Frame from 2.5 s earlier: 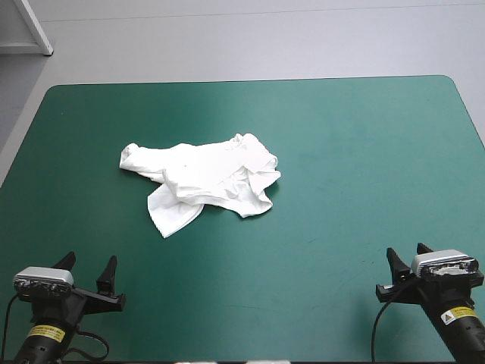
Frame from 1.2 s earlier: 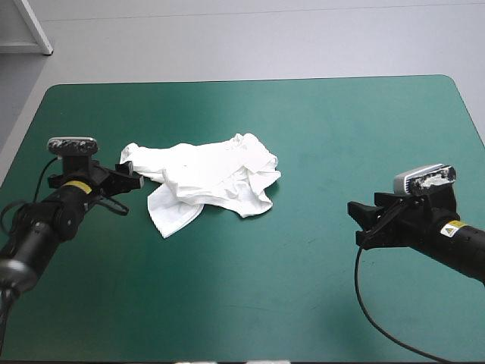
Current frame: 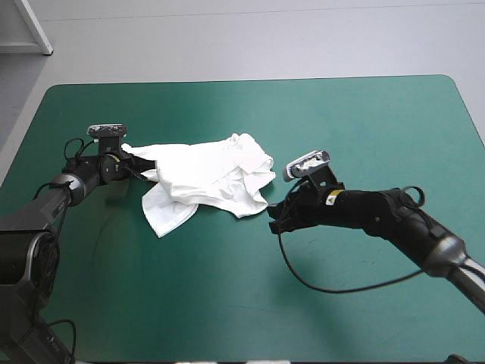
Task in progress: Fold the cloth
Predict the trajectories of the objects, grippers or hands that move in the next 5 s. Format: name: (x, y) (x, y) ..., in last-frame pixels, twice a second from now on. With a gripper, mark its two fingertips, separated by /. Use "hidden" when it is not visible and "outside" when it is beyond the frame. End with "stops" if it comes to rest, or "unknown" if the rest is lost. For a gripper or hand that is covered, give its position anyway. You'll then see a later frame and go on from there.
white T-shirt: (202, 178) (202, 178) (201, 178) (195, 171) (187, 131) (220, 44) (227, 149) (230, 157) (236, 164) (240, 167) (241, 168)
left gripper: (133, 158)/(137, 158) (133, 158)/(137, 158) (133, 157)/(137, 158) (124, 141)/(128, 142) (89, 83)/(94, 84) outside outside (89, 93)/(93, 94) (100, 95)/(112, 96) (98, 97)/(122, 99) (95, 100)/(122, 102)
right gripper: (268, 210)/(286, 205) (248, 208)/(264, 208) (248, 209)/(257, 212) (252, 182)/(255, 184) (279, 95)/(283, 94) (380, 4)/(384, 3) (376, 38)/(382, 34) (320, 58)/(325, 56) (295, 73)/(302, 71) (301, 82)/(318, 78) (303, 111)/(325, 111)

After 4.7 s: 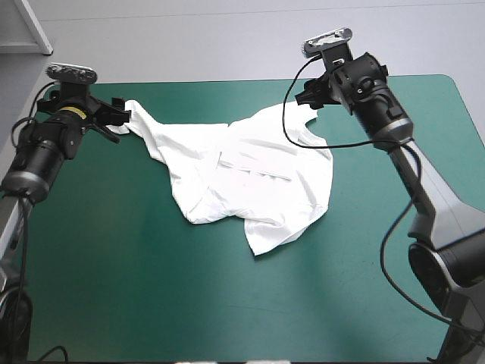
white T-shirt: (241, 168) (241, 168) (241, 168) (241, 168) (241, 168) (241, 168) (241, 168) (238, 161) (228, 137) (214, 126) (193, 162)
left gripper: (93, 97)/(121, 100) (96, 101)/(122, 103) (100, 105)/(123, 106) (107, 106)/(128, 105) (125, 110)/(143, 109) (134, 119)/(143, 118) (137, 122)/(140, 122) (127, 99)/(130, 99) outside outside outside
right gripper: (305, 85)/(327, 80) (302, 127)/(323, 131) (300, 169)/(319, 182) (296, 203)/(313, 222) (274, 220)/(291, 237) (253, 239)/(269, 251) (251, 248)/(259, 254) (253, 219)/(258, 220) outside outside outside

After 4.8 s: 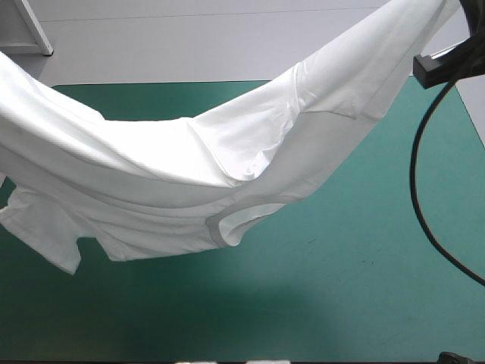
white T-shirt: (199, 154) (181, 178) (182, 180) stops
left gripper: outside (22, 42)/(27, 44) (99, 83)/(103, 84) (107, 95)/(129, 96) (88, 90)/(111, 88) (83, 133)/(107, 127) (95, 236)/(122, 232) (111, 269)/(134, 256) (130, 262)/(135, 260) (130, 253)/(133, 252) (130, 254)/(133, 252)
right gripper: outside (311, 46)/(317, 44) (294, 90)/(300, 89) (295, 97)/(314, 103) (319, 118)/(336, 131) (335, 182)/(350, 201) (338, 194)/(352, 215) (335, 185)/(348, 205) (324, 169)/(337, 188) (319, 145)/(332, 158) (305, 146)/(314, 156)

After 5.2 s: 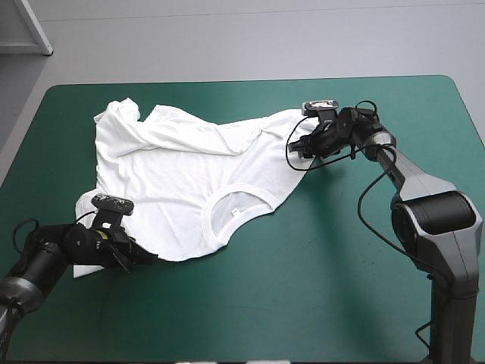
white T-shirt: (182, 182) (182, 179) (188, 169) (200, 150) (211, 132) (227, 151) (233, 185) (236, 193) stops
left gripper: (130, 254)/(133, 253) (128, 233)/(132, 232) outside outside outside outside (133, 50)/(138, 52) (139, 75)/(157, 75) (101, 68)/(127, 68) (79, 111)/(108, 108) (104, 260)/(132, 251)
right gripper: (300, 146)/(308, 155) (299, 143)/(304, 147) outside outside outside outside (295, 45)/(299, 45) (282, 68)/(301, 68) (295, 77)/(313, 88) (320, 119)/(335, 140) (354, 229)/(370, 253)

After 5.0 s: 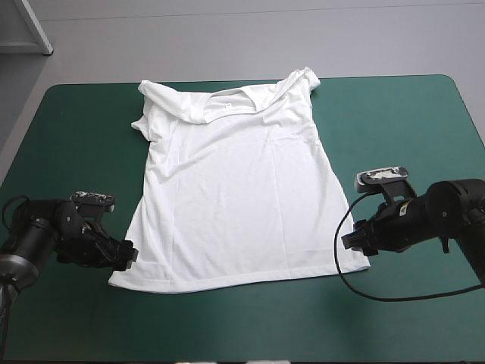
white T-shirt: (236, 193) (236, 193) (236, 193) (236, 193) (236, 186) (229, 150) (222, 106) (232, 119) (234, 151) (225, 56) (229, 73)
left gripper: (104, 260)/(132, 250) (114, 273)/(136, 261) (121, 269)/(127, 265) (123, 268)/(127, 266) (123, 251)/(126, 249) (102, 164)/(106, 164) (71, 71)/(77, 72) outside outside outside outside
right gripper: (354, 229)/(370, 253) (361, 234)/(376, 259) (352, 245)/(366, 265) (348, 250)/(356, 260) (345, 237)/(349, 239) (346, 153)/(351, 154) (353, 60)/(358, 58) outside outside outside outside

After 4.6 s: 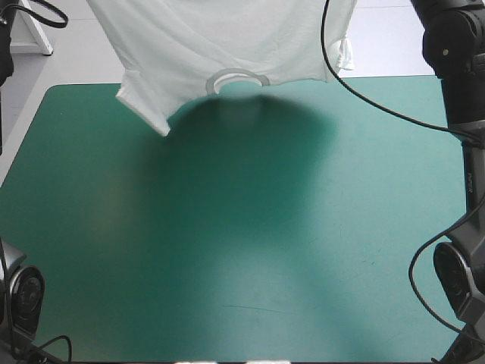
white T-shirt: (224, 27) (231, 87) (239, 147) (245, 195) stops
left gripper: outside outside outside (113, 265)/(119, 262) (111, 260)/(128, 251) (115, 216)/(136, 205) (126, 154)/(146, 142) (143, 172)/(161, 160) (151, 169)/(155, 167) stops
right gripper: outside outside outside (357, 284)/(363, 289) (350, 269)/(364, 286) (344, 258)/(360, 280) (341, 250)/(356, 274) (337, 228)/(349, 251) (349, 177)/(358, 199) (343, 163)/(352, 179) (337, 150)/(345, 160)

